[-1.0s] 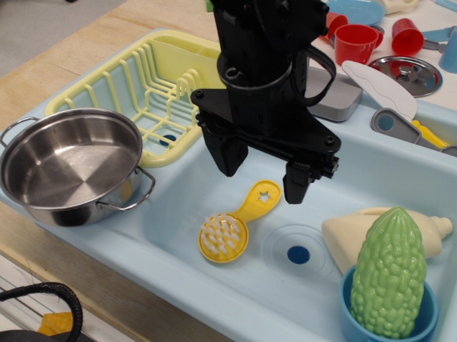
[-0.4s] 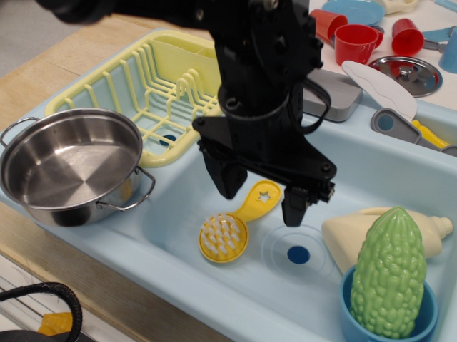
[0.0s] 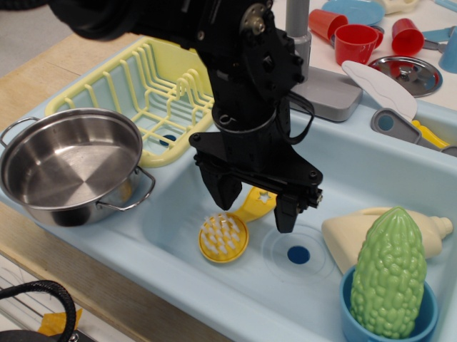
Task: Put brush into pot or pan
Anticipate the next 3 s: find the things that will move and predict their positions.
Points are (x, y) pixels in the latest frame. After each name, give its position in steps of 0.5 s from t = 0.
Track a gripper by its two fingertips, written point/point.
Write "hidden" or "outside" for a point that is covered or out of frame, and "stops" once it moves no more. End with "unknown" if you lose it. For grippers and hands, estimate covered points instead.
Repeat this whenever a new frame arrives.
yellow scrub brush: (237, 223) (241, 230) (248, 236) (242, 215) (228, 162) (168, 110) (82, 102)
black robot gripper: (225, 209)/(285, 232) (221, 224)/(275, 245) (243, 227)/(270, 239) (239, 209)/(264, 223) (227, 155)/(253, 172) (166, 99)/(196, 116) (80, 88)/(113, 104)

